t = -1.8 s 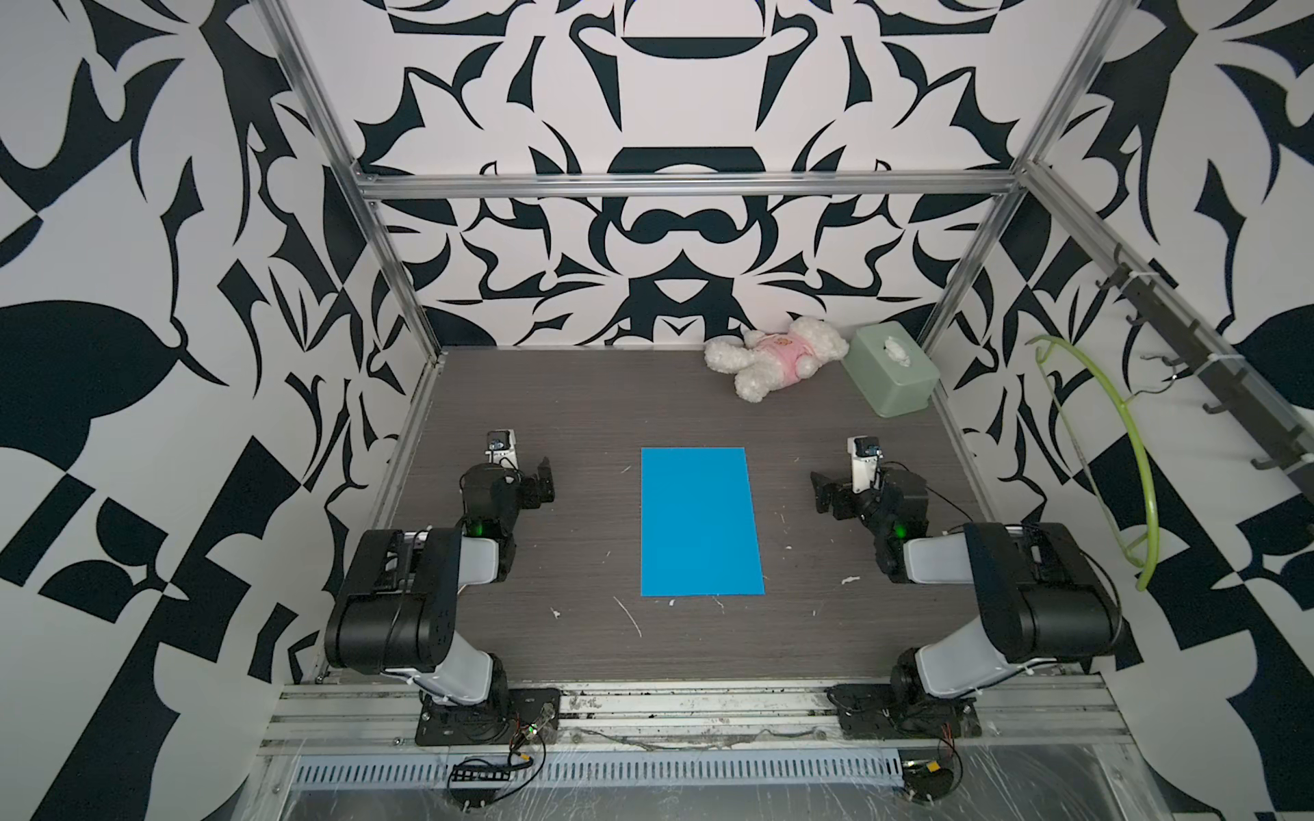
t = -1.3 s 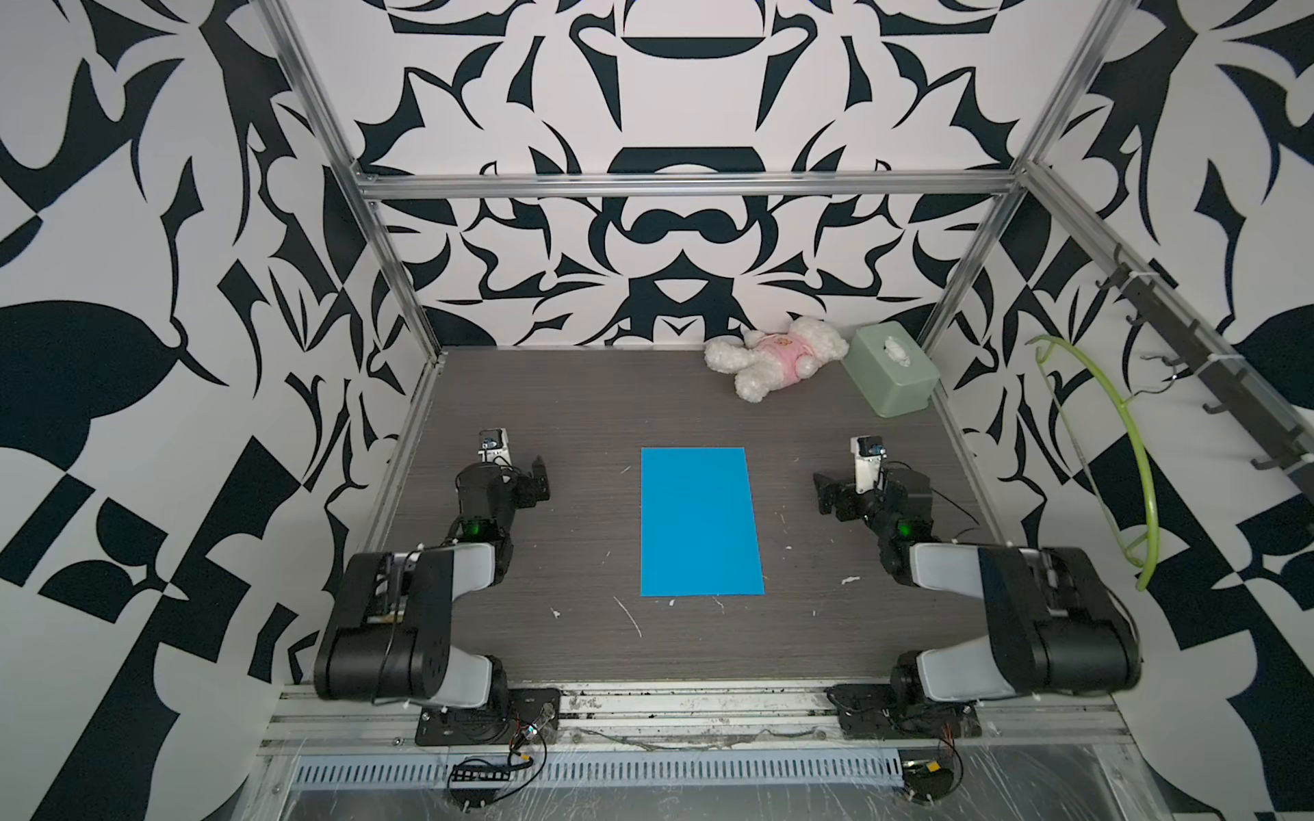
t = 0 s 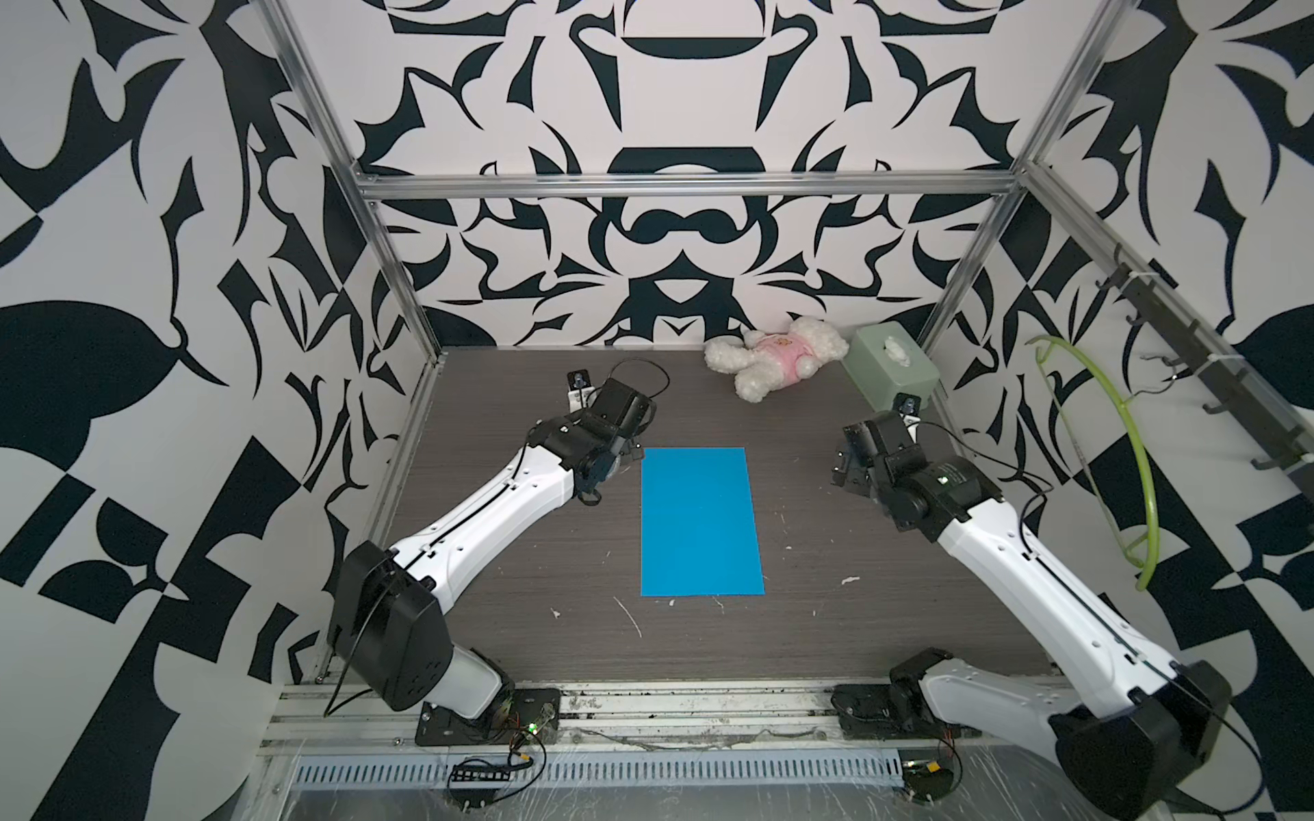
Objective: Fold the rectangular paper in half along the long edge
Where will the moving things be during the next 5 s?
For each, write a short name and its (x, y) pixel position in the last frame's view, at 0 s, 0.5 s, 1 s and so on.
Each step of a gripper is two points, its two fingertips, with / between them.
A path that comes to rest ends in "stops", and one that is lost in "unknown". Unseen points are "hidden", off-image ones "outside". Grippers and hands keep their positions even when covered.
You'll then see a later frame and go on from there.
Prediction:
blue rectangular paper: (698, 519) (698, 519) (698, 519) (698, 519) (698, 519) (697, 520) (695, 522) (695, 523) (703, 525) (721, 529) (747, 538)
robot's left gripper: (566, 448)/(622, 435) (603, 490)/(644, 480) (641, 516)/(642, 515) (628, 526)/(629, 525) (631, 520)/(633, 520) (639, 516)/(641, 515) (639, 517)/(640, 516) (626, 531)/(628, 531) (642, 532)/(643, 532) stops
robot's right gripper: (849, 458)/(912, 474) (777, 509)/(811, 514) (752, 527)/(796, 535) (743, 521)/(783, 529) (746, 509)/(781, 519) (736, 511)/(769, 522) (716, 506)/(749, 514) (717, 507)/(751, 514) (717, 507)/(751, 514) (729, 515)/(766, 521) (740, 507)/(780, 513)

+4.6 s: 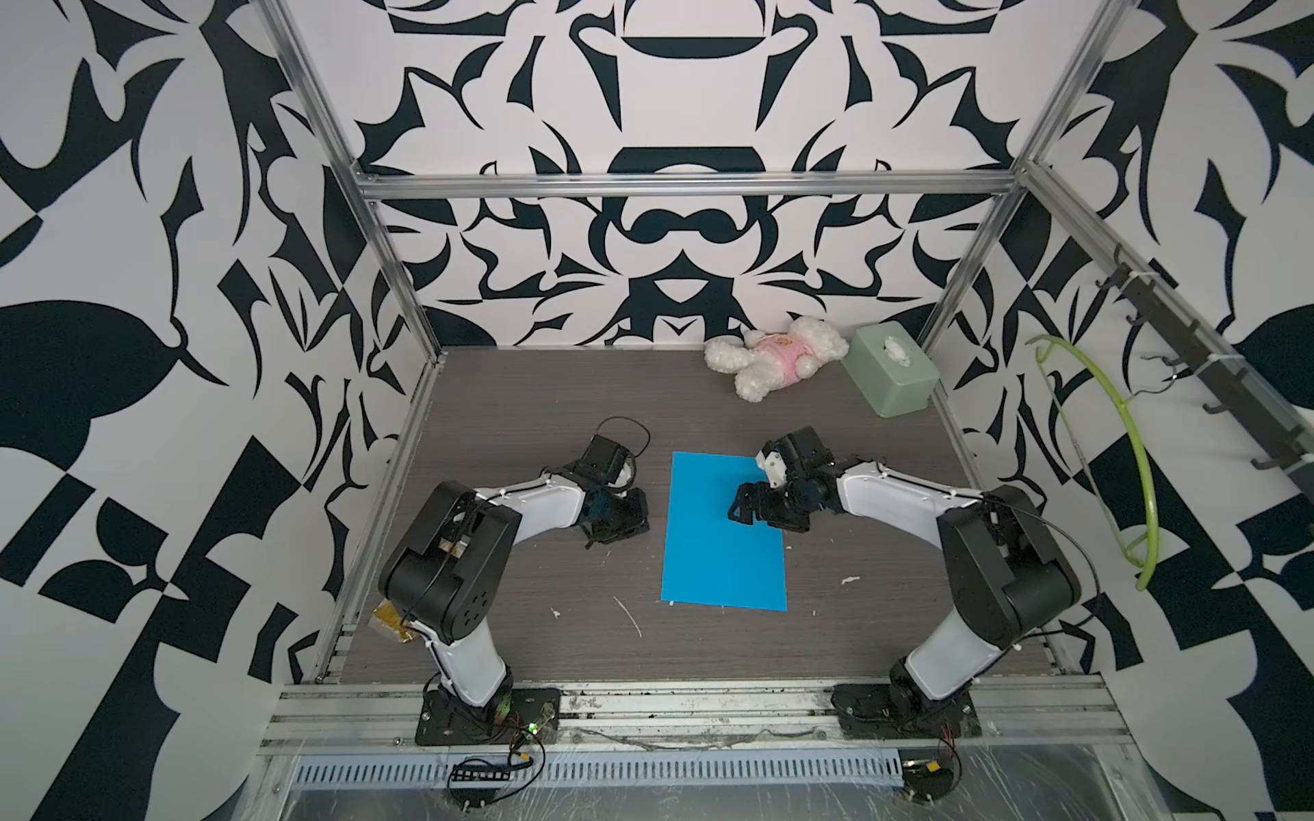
blue rectangular paper: (725, 530) (751, 537) (767, 535) (781, 533) (779, 527) (738, 512) (715, 542) stops
robot's left gripper: (646, 531)/(647, 531) (654, 540)/(656, 539) (668, 518)/(669, 518) (671, 517)/(673, 517) (659, 513)/(660, 513) (604, 490)/(606, 489) (597, 504)/(599, 503) (637, 530)/(639, 530) (643, 539)/(644, 539) stops
robot's right gripper: (730, 516)/(767, 522) (749, 503)/(791, 508) (795, 531)/(840, 544) (791, 514)/(837, 525) (775, 498)/(820, 503) (719, 494)/(760, 488) (694, 522)/(731, 504) (731, 504)/(773, 503) (748, 545)/(792, 552) (739, 543)/(779, 554) (738, 536)/(776, 549)

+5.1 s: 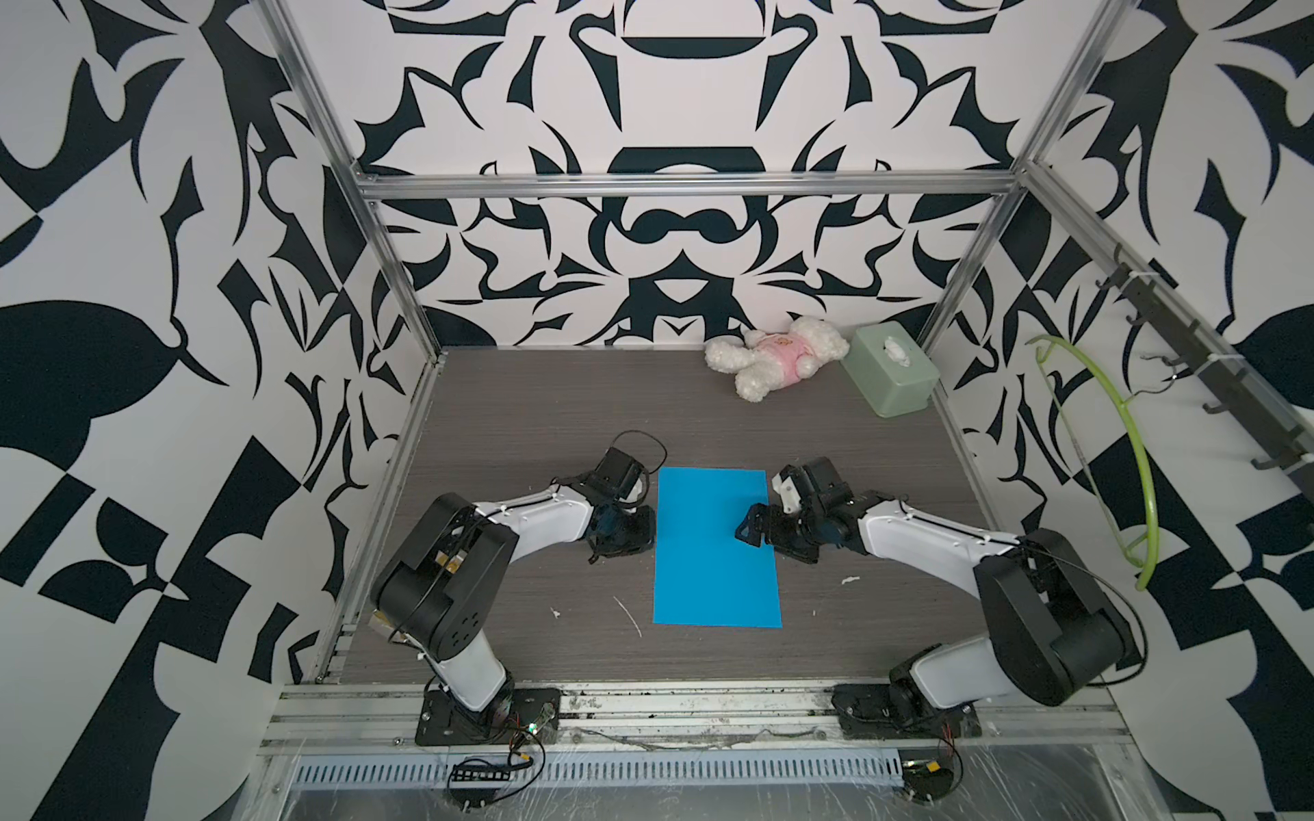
blue rectangular paper: (717, 546) (717, 546) (715, 544) (714, 538) (713, 530) (716, 522) (723, 517) (732, 517) (737, 517) stops
robot's left gripper: (650, 546)/(652, 546) (656, 545)/(658, 545) (659, 545)/(661, 545) (663, 544)/(664, 544) (672, 538)/(674, 538) (679, 534)/(680, 533) (691, 528)/(692, 528) (701, 526)/(702, 525) (709, 525)/(710, 525) (717, 528)/(718, 527) (721, 529)/(722, 528)
robot's right gripper: (737, 535)/(775, 547) (735, 530)/(772, 544) (731, 528)/(767, 541) (727, 527)/(761, 540) (722, 523)/(754, 537) (717, 517)/(747, 530) stops

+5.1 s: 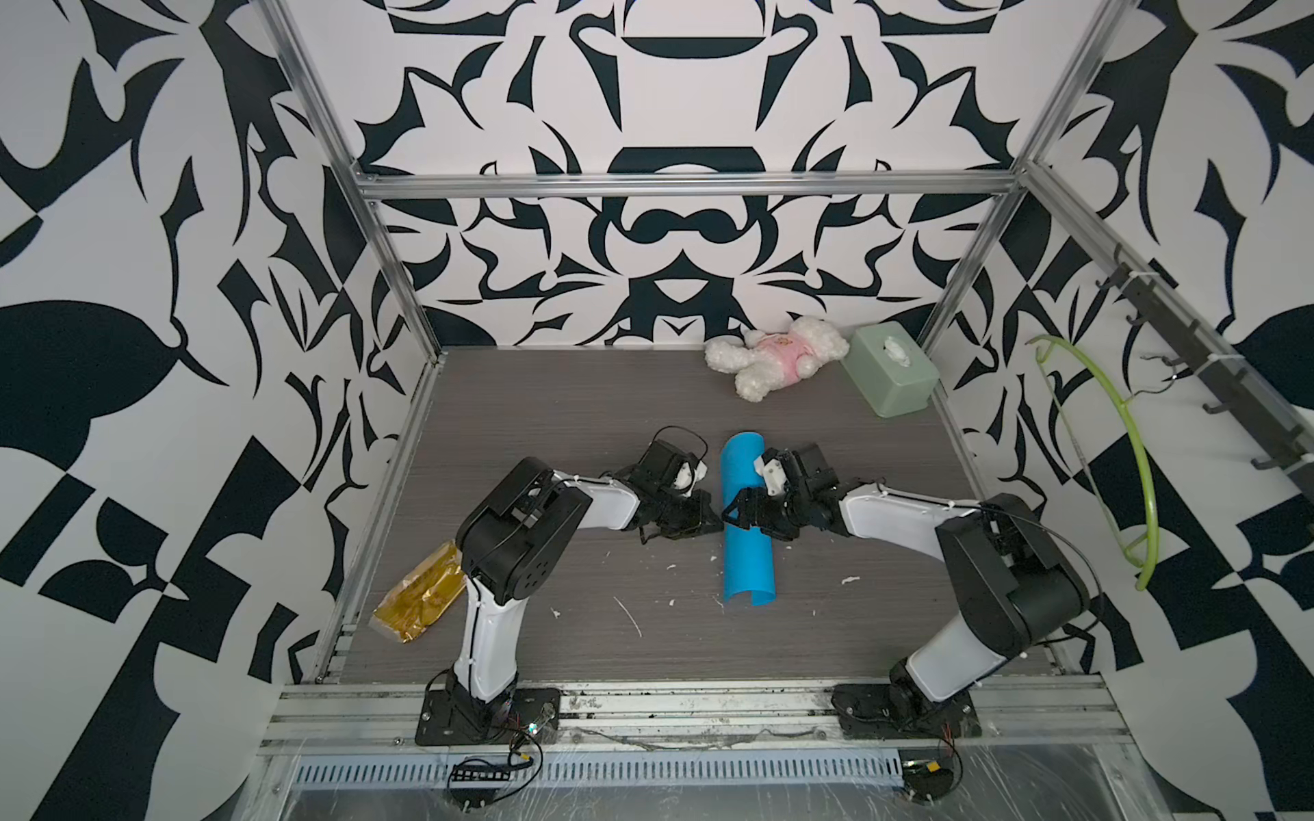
blue rectangular paper: (747, 517) (750, 521) (751, 528) (750, 526) (743, 506) (738, 475) (736, 425) (739, 387) stops
robot's left gripper: (721, 529)/(722, 529) (722, 529)/(723, 529) (722, 530)/(723, 530) (712, 531)/(713, 531) (700, 515)/(702, 514) (677, 475)/(678, 474) (679, 382)/(680, 381) (673, 381)/(681, 371) (682, 371)/(687, 361) (694, 377)/(698, 367) (700, 379)/(701, 378)
robot's right gripper: (725, 517)/(752, 526) (730, 521)/(752, 528) (732, 529)/(749, 537) (735, 521)/(750, 530) (728, 504)/(740, 514) (724, 467)/(729, 478) (725, 405)/(723, 415) (733, 379)/(725, 390) stops

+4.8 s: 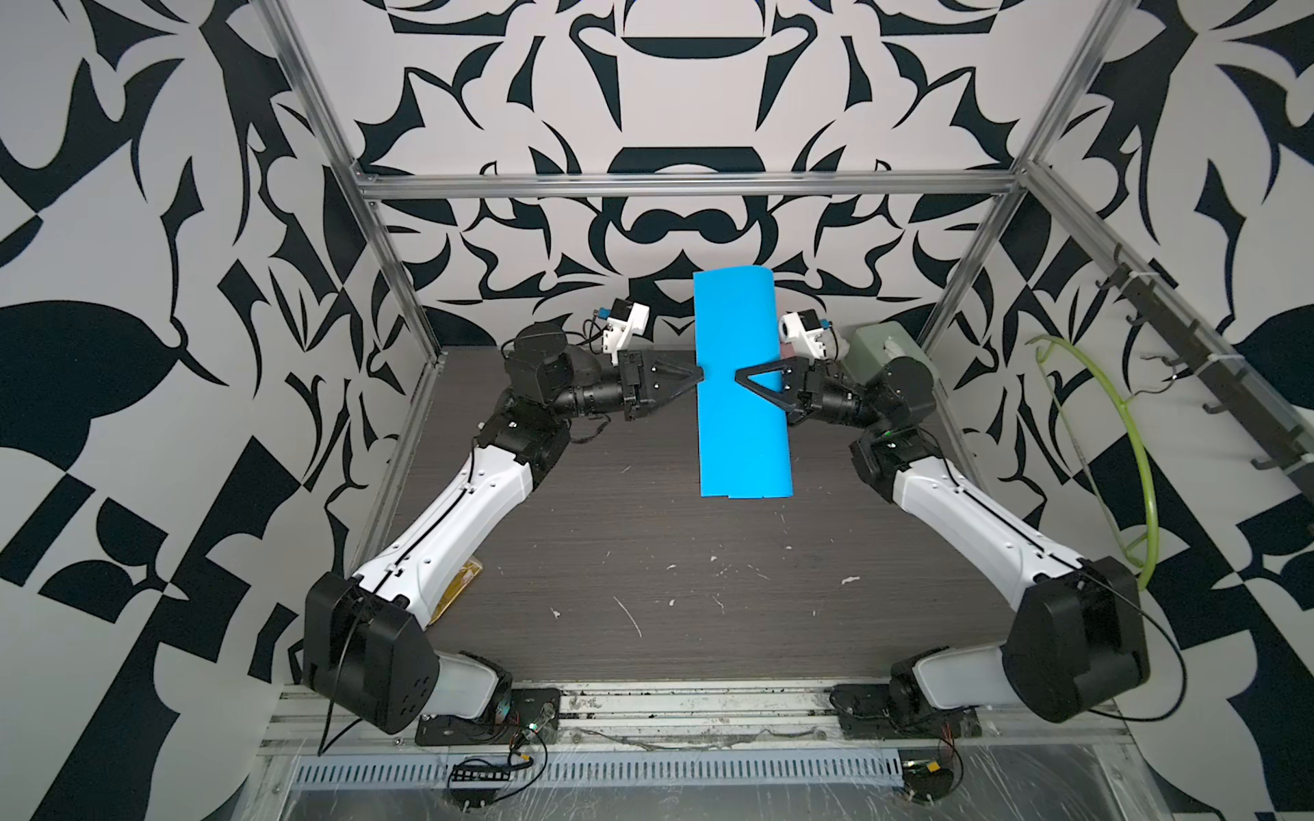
blue rectangular paper: (741, 382) (741, 382) (743, 384) (747, 386) (750, 388) (753, 385) (751, 377) (752, 369) stops
robot's left gripper: (699, 381)/(702, 374) (702, 380)/(702, 380) (708, 385)/(709, 384) (716, 388)/(716, 387) (721, 392)/(722, 391) (724, 386)/(725, 385) (712, 382)/(717, 376) (694, 366)/(698, 360) (695, 363)/(699, 357) (711, 373)/(715, 366) (728, 388)/(734, 381)
robot's right gripper: (736, 376)/(729, 386) (735, 374)/(727, 385) (733, 376)/(725, 390) (731, 378)/(724, 394) (731, 378)/(724, 394) (734, 383)/(729, 394) (745, 363)/(734, 373) (748, 355)/(735, 366) (757, 346)/(741, 357) stops

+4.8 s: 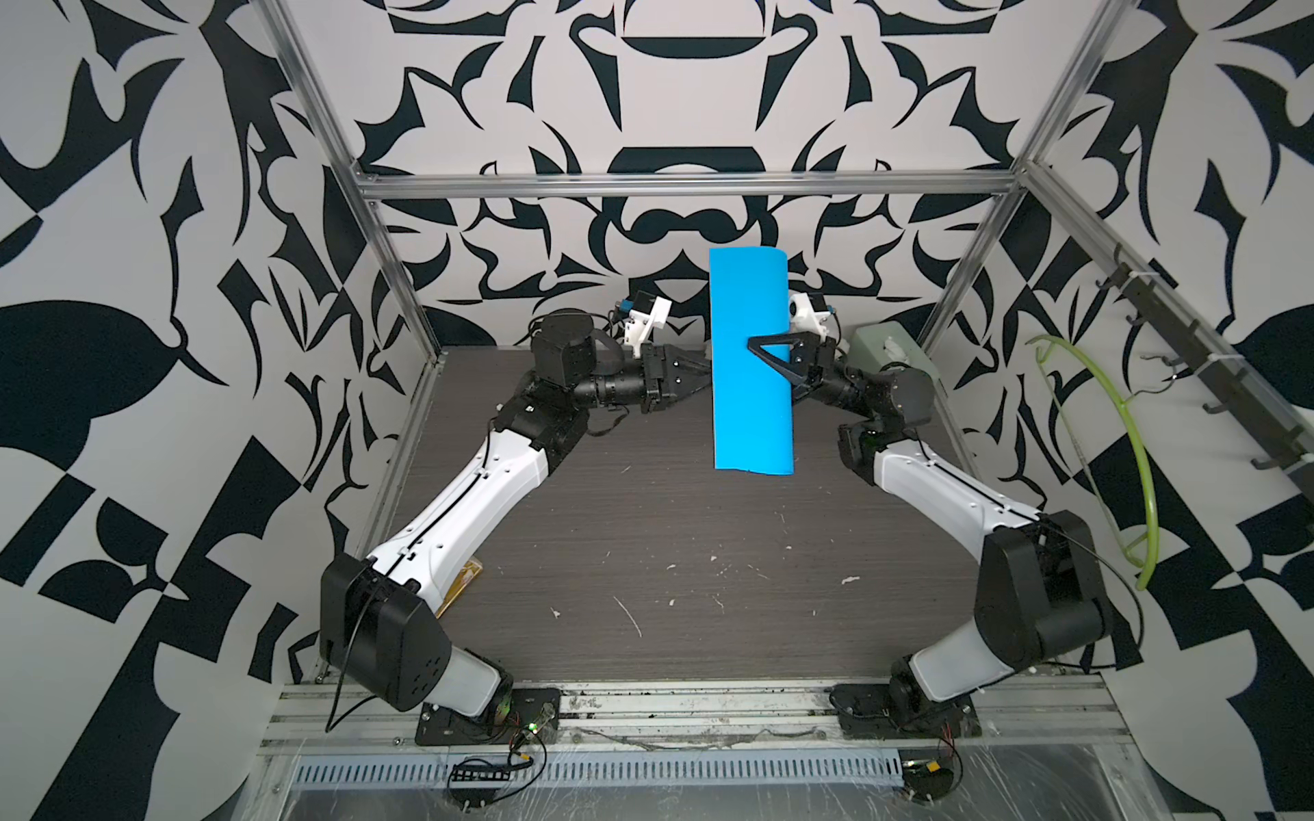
robot's left gripper: (719, 379)/(724, 372) (730, 392)/(731, 391) (729, 396)/(729, 395) (720, 394)/(720, 394) (718, 394)/(719, 393) (718, 394)/(718, 394) (719, 391)/(719, 390) (721, 391)/(722, 391) (729, 396)/(730, 395) stops

